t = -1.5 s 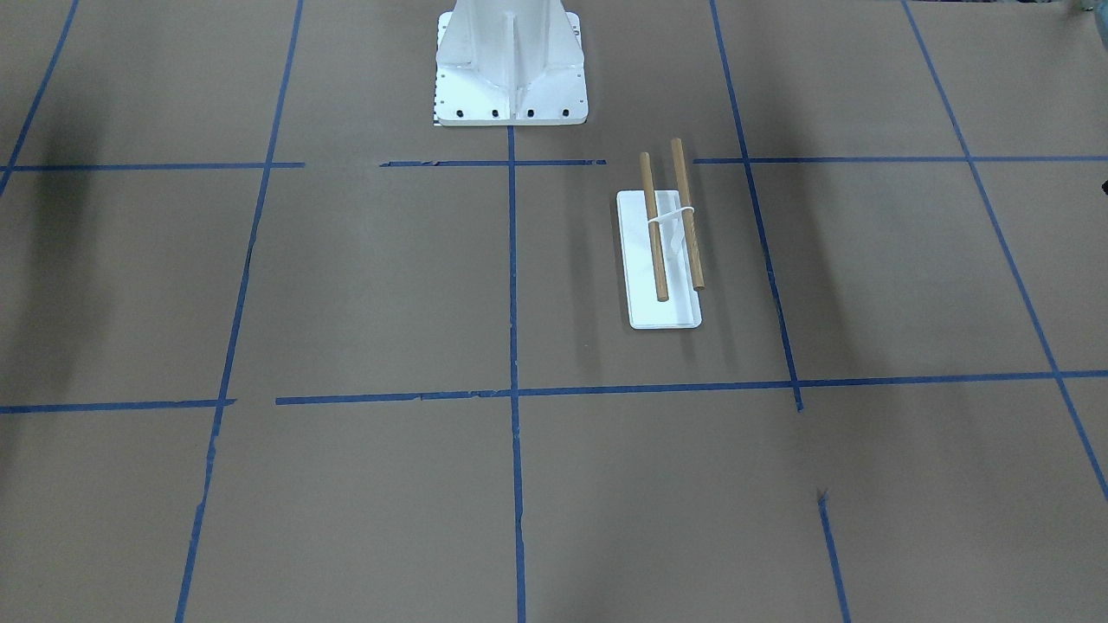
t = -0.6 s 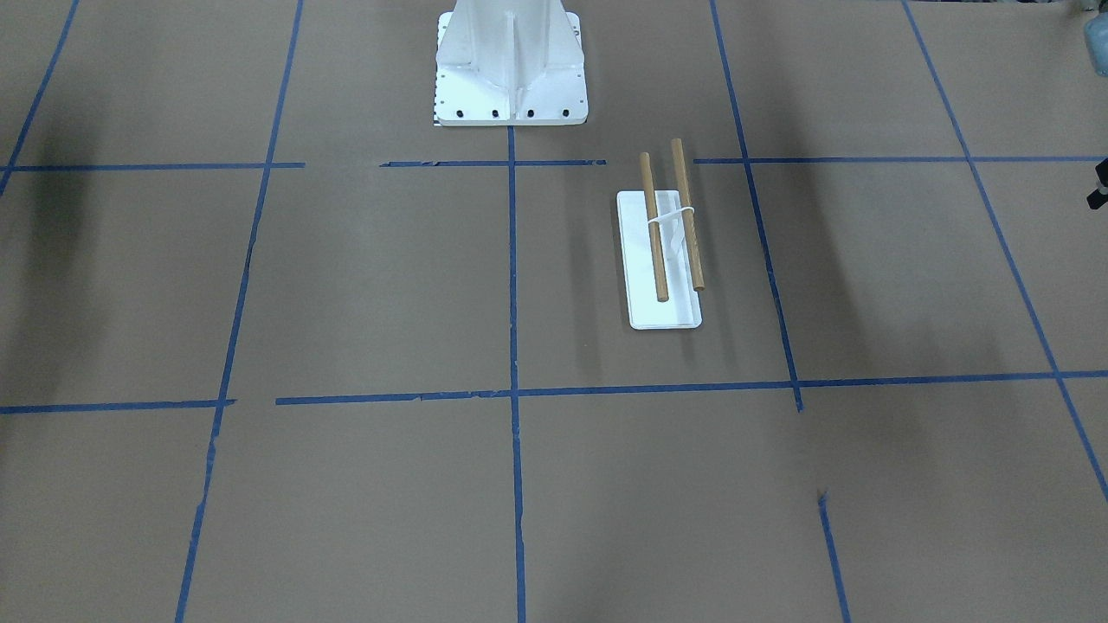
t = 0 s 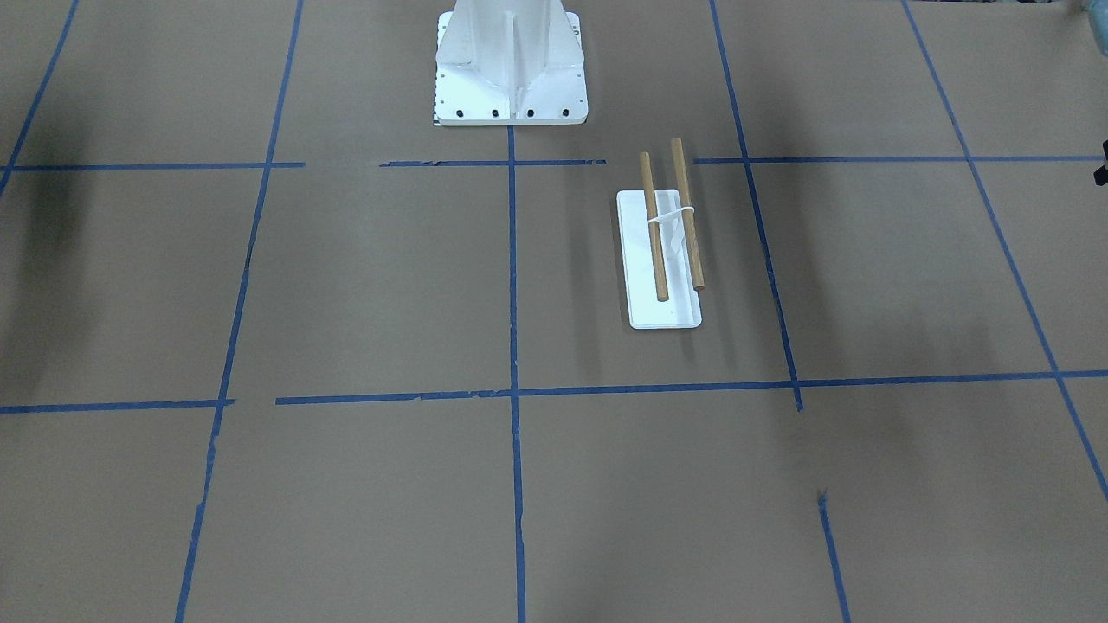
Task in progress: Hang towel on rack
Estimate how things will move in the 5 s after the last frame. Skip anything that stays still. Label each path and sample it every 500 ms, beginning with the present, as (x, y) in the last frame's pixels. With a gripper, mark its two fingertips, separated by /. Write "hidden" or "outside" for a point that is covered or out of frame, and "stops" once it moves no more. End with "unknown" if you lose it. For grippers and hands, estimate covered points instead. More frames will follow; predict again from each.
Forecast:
purple towel: hidden hidden hidden hidden hidden hidden hidden (201, 284) (379, 261) (477, 231) (511, 216)
robot's left gripper: outside/(1102, 183) outside/(1100, 184) outside/(1100, 185) outside/(1099, 186) outside/(1097, 185) outside/(1095, 188) outside/(1097, 205) (1103, 220)/(1051, 195) (963, 220)/(919, 197) (779, 224)/(726, 208) (629, 200)/(577, 197)
robot's right gripper: outside outside outside outside outside outside outside (157, 212)/(155, 212) (367, 179)/(365, 179) (479, 146)/(478, 146) (515, 133)/(513, 133)

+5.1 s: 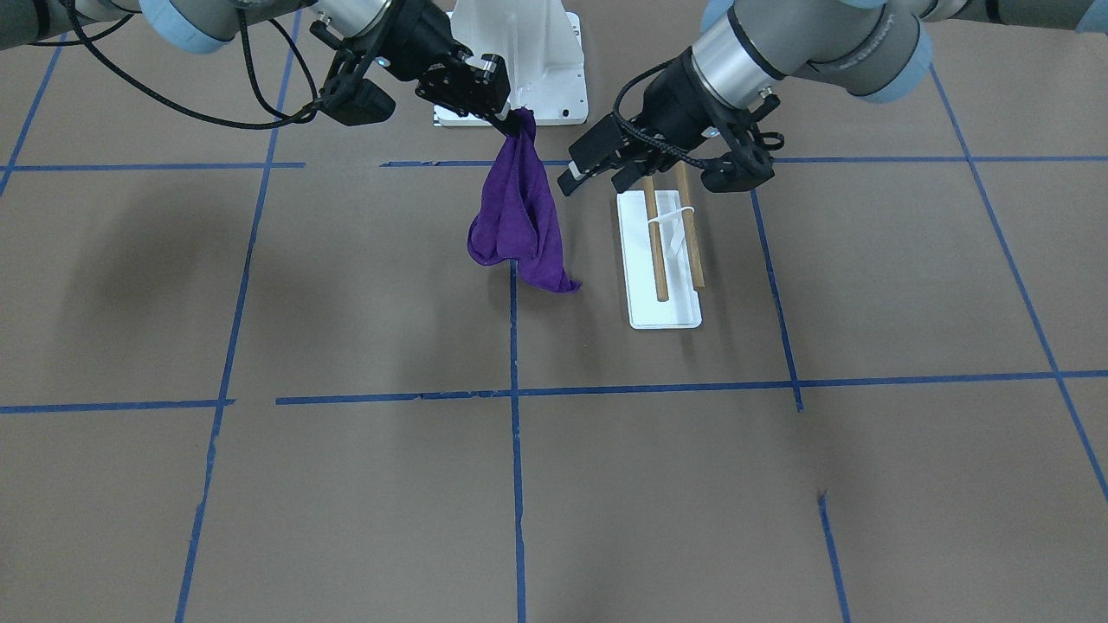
purple towel: (518, 213) (524, 212) (530, 211) (530, 211) (530, 214) (531, 231) (549, 237) (625, 232) (689, 226) (711, 224) (690, 231)
robot's left gripper: (608, 193)/(558, 194) (565, 184)/(519, 193) (549, 182)/(514, 191) (538, 187)/(527, 191) (534, 187)/(533, 187) (534, 186)/(534, 186) (562, 185)/(561, 185) (683, 186)/(683, 186) (811, 175)/(811, 174) (824, 197)/(823, 197) (851, 201)/(815, 197)
robot's right gripper: (520, 132)/(519, 132) (534, 125)/(532, 125) (537, 124)/(536, 125) (537, 127)/(535, 128) (537, 128)/(535, 128) (542, 128)/(528, 130) (520, 119)/(472, 127) (427, 144)/(386, 143) (415, 163)/(375, 158) (412, 166)/(372, 160) (372, 182)/(335, 173)

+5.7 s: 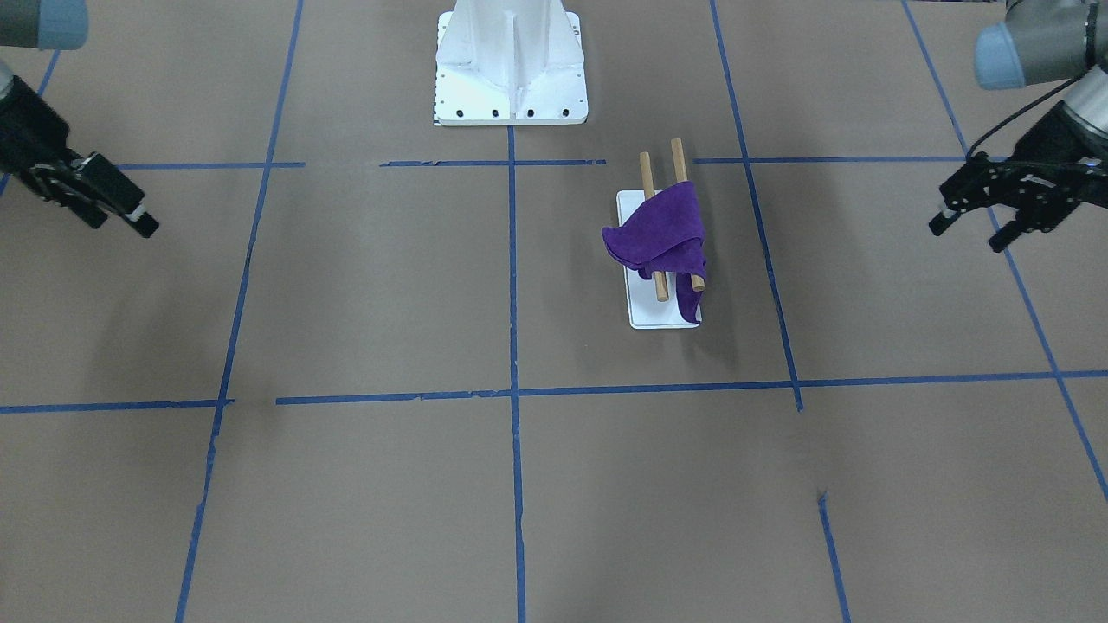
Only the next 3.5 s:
robot's left gripper: (991, 251)/(933, 236) outside/(1069, 233) outside/(1106, 210) outside/(1106, 189) outside/(1104, 187) outside/(1099, 189) outside/(1094, 191) outside/(1099, 197)
robot's right gripper: (155, 233)/(108, 225) outside outside outside outside outside outside outside

